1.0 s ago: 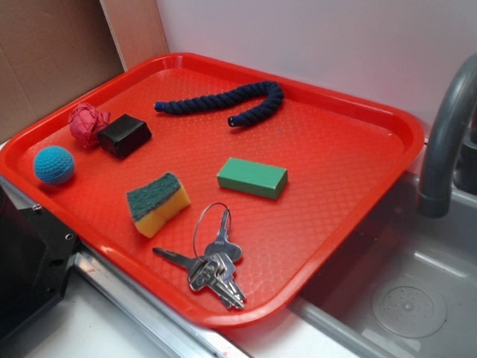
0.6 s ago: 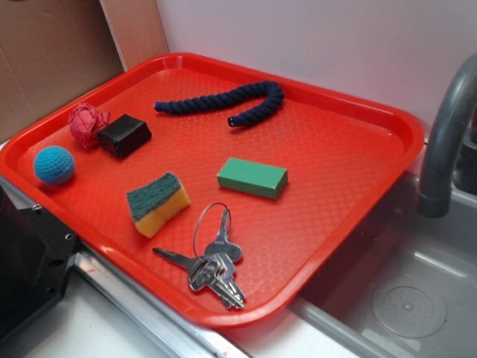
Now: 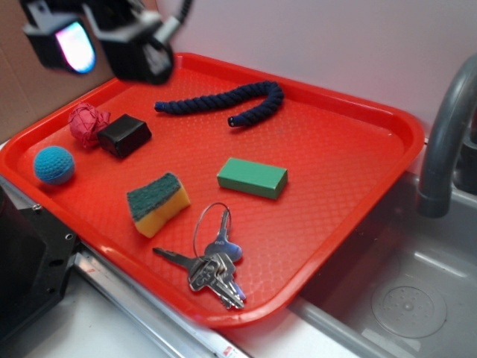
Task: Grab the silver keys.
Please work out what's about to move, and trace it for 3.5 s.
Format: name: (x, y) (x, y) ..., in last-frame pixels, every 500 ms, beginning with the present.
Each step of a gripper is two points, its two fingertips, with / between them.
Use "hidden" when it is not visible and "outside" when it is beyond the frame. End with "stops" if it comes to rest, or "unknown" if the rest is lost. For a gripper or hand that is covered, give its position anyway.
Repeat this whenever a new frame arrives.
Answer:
silver keys on a ring: (209, 265) (209, 265) (209, 265) (211, 268) (212, 271) (202, 254) (145, 157) (87, 61)
robot's right gripper: (96, 58)/(155, 61) (167, 180)/(223, 196) (185, 179)/(236, 197) (201, 232)/(254, 255) (229, 255)/(264, 273) (225, 226)/(239, 233) (170, 120)/(181, 127) outside

